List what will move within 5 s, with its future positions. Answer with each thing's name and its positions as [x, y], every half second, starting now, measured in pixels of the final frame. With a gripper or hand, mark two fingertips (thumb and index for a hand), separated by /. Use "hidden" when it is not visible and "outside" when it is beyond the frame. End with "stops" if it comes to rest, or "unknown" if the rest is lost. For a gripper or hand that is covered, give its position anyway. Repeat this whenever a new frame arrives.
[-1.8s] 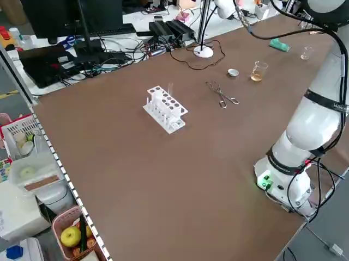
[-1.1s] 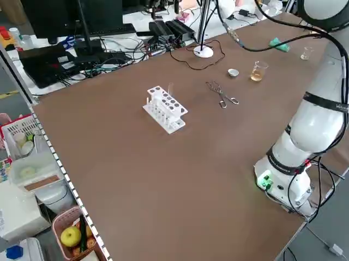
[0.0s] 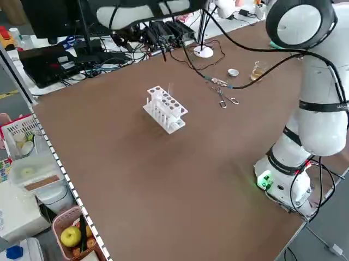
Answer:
left gripper: [142, 58]/[165, 61] [145, 67]/[165, 73] [150, 73]/[169, 80] [154, 79]/[172, 87] [157, 81]/[174, 90] [160, 83]/[177, 91] [163, 84]/[177, 92] [165, 85]/[175, 91] [167, 87]/[173, 90] [167, 85]/[173, 88] [167, 83]/[173, 86]
right five-fingered robot hand: outside outside outside [308, 38]/[319, 49] [307, 41]/[318, 51] [306, 45]/[317, 54] [304, 48]/[316, 56] [303, 48]/[314, 56] [302, 48]/[312, 56] stops

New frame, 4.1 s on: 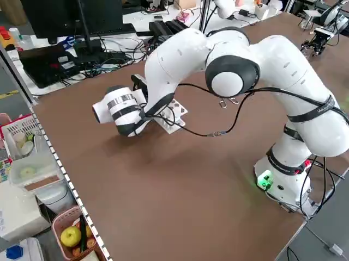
clear glass test tube: hidden hidden hidden hidden hidden hidden hidden hidden [203, 46] [221, 48] [239, 49]
small clear beaker: [306, 53] hidden hidden hidden hidden hidden hidden hidden hidden hidden [293, 53]
left gripper: [167, 87]/[173, 90] [167, 85]/[173, 88] [167, 82]/[172, 86] [168, 79]/[173, 82] [169, 70]/[174, 73] [170, 62]/[175, 65] [177, 53]/[182, 56] [190, 46]/[195, 48] [204, 38]/[209, 41] [223, 40]/[228, 42] [242, 42]/[246, 44]
right five-fingered robot hand: [302, 48]/[312, 56] [302, 49]/[311, 56] [302, 49]/[310, 56] [302, 49]/[309, 57] [301, 49]/[309, 57] [301, 49]/[309, 57] [301, 49]/[308, 57] [299, 49]/[307, 57] [298, 48]/[305, 57] [294, 49]/[300, 57] [289, 49]/[294, 57]

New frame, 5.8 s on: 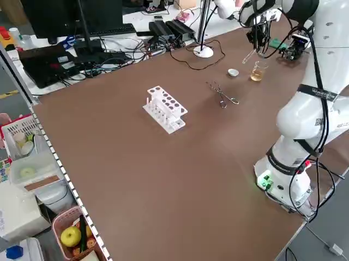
clear glass test tube: [251, 55] [253, 59] [254, 62] [253, 63] [254, 63] [255, 63] [257, 63] [258, 63] [258, 62] stops
small clear beaker: [285, 54] [282, 54] [280, 54] [279, 54] stops
left gripper: [253, 49]/[257, 52] [255, 54]/[259, 57] [257, 57]/[260, 61] [255, 59]/[259, 62] [255, 60]/[259, 63] [256, 60]/[260, 64] [257, 60]/[260, 64] [256, 61]/[260, 65] [256, 60]/[259, 64] stops
right five-fingered robot hand: [281, 50]/[287, 58] [279, 50]/[284, 59] [277, 51]/[282, 59] [276, 51]/[281, 59] stops

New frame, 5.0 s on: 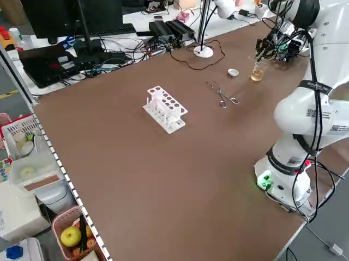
clear glass test tube: [259, 60] [248, 53] [229, 45] [203, 40] hidden hidden hidden hidden hidden hidden hidden
left gripper: [256, 57]/[258, 61] [245, 51]/[248, 56] [228, 43]/[232, 47] [205, 35]/[209, 39] [192, 43]/[197, 47] [180, 50]/[184, 54] [172, 58]/[177, 61] [169, 64]/[174, 67] [168, 68]/[173, 71] [167, 71]/[172, 74] [166, 74]/[171, 78]
right five-fingered robot hand: [274, 51]/[279, 60] [273, 51]/[278, 60] [272, 51]/[276, 59] [271, 50]/[275, 59] [271, 49]/[275, 58] [271, 48]/[275, 57] [271, 48]/[275, 57] [271, 48]/[274, 57] stops

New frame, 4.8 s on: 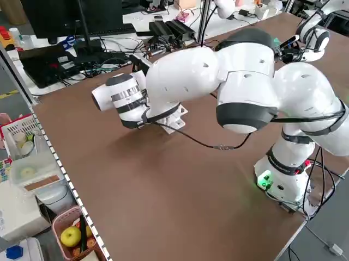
left gripper: [166, 73]/[171, 76] [166, 76]/[171, 80] [166, 80]/[171, 83] [166, 84]/[171, 88] [166, 87]/[172, 91] [164, 86]/[174, 92] [162, 85]/[176, 94] [160, 79]/[177, 87] [158, 68]/[177, 75] [160, 60]/[180, 65] [163, 53]/[183, 55]

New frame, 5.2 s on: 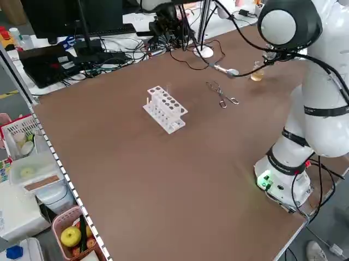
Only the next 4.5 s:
left gripper: [164, 49]/[185, 51] [167, 38]/[188, 38] [170, 26]/[191, 25] [173, 17]/[194, 14] outside outside outside outside outside outside
right five-fingered robot hand: [268, 52]/[266, 61] [268, 51]/[266, 61] [268, 51]/[265, 61] [267, 51]/[265, 61] [267, 49]/[265, 61] [267, 48]/[266, 60] [267, 47]/[267, 59] stops
human hand: outside outside outside outside outside outside outside [141, 9]/[136, 12] [143, 14]/[139, 17] [145, 18]/[141, 21]

